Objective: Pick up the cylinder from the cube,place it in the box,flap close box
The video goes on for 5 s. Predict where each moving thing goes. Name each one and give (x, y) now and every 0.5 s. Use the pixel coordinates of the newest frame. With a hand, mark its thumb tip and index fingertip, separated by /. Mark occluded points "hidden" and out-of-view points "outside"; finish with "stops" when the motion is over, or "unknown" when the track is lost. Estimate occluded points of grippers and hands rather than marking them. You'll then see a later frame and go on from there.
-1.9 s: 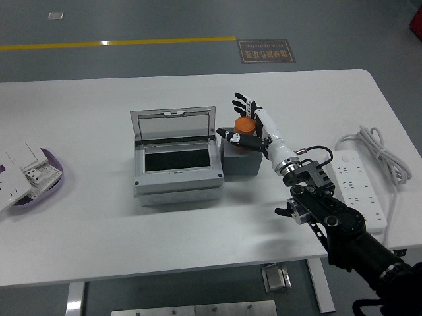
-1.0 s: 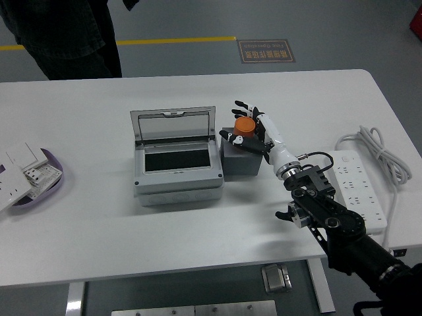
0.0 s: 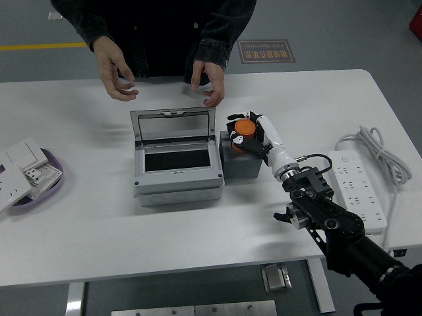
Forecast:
white and black robot hand: (229, 128)/(228, 118) (229, 121)/(225, 112) (225, 118)/(218, 106) (231, 115)/(223, 102) (232, 118)/(224, 106) (226, 125)/(224, 110) (221, 132)/(222, 114) (221, 135)/(222, 117) (224, 133)/(223, 118) (227, 131)/(223, 122) (227, 121)/(224, 113)
human hand on the left: (133, 80)/(134, 97) (152, 110)/(129, 142) (150, 109)/(132, 145) stops
human hand on the right: (194, 89)/(206, 105) (196, 106)/(218, 131) (193, 107)/(216, 134) stops

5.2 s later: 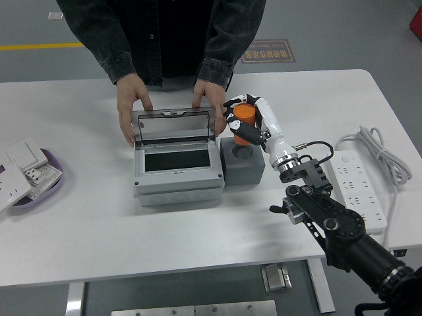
orange cylinder: (244, 124) (184, 130) (177, 134) (179, 148) (183, 153) (184, 157) (174, 160) stops
transparent hinged box lid: (173, 124) (173, 124) (173, 124) (173, 124) (173, 124) (173, 124) (173, 124) (173, 125) (173, 127) (173, 129) (176, 155)
white and black robot hand: (227, 114)/(224, 105) (162, 130)/(154, 122) (153, 142)/(145, 135) (159, 160)/(152, 149) (165, 164)/(155, 151) (167, 169)/(154, 145) (147, 175)/(141, 138) (148, 140)/(149, 103) (163, 127)/(164, 95) (169, 139)/(166, 109) (167, 173)/(164, 146)
human hand on the left: (151, 109)/(133, 145) (151, 109)/(133, 145) (151, 109)/(133, 145) (151, 109)/(133, 145) (151, 109)/(133, 145) (151, 109)/(133, 145) (151, 109)/(133, 145) (151, 110)/(133, 145) (152, 111)/(133, 145) (152, 114)/(133, 145) (146, 118)/(133, 144)
human hand on the right: (195, 107)/(217, 136) (196, 107)/(217, 136) (196, 107)/(217, 136) (196, 107)/(216, 136) (196, 107)/(216, 136) (196, 107)/(216, 136) (196, 107)/(216, 136) (196, 107)/(216, 135) (196, 108)/(217, 135) (197, 109)/(217, 136) (196, 118)/(220, 138)

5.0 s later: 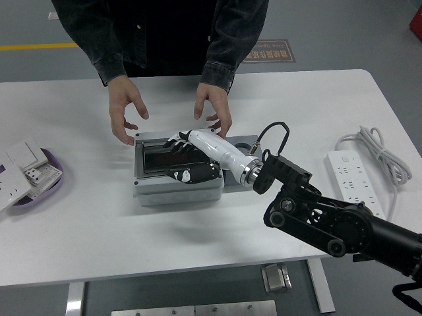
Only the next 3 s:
white and black robot hand: (167, 173)/(164, 146) (196, 113)/(199, 85) (254, 109)/(259, 88) (295, 126)/(301, 114) (305, 118)/(311, 106) (326, 106)/(332, 94) (328, 104)/(334, 92)
human hand on the left: (146, 118)/(133, 144) (15, 29)/(20, 50) outside outside outside outside outside
human hand on the right: (196, 118)/(220, 138) (96, 77)/(105, 86) outside outside outside outside outside

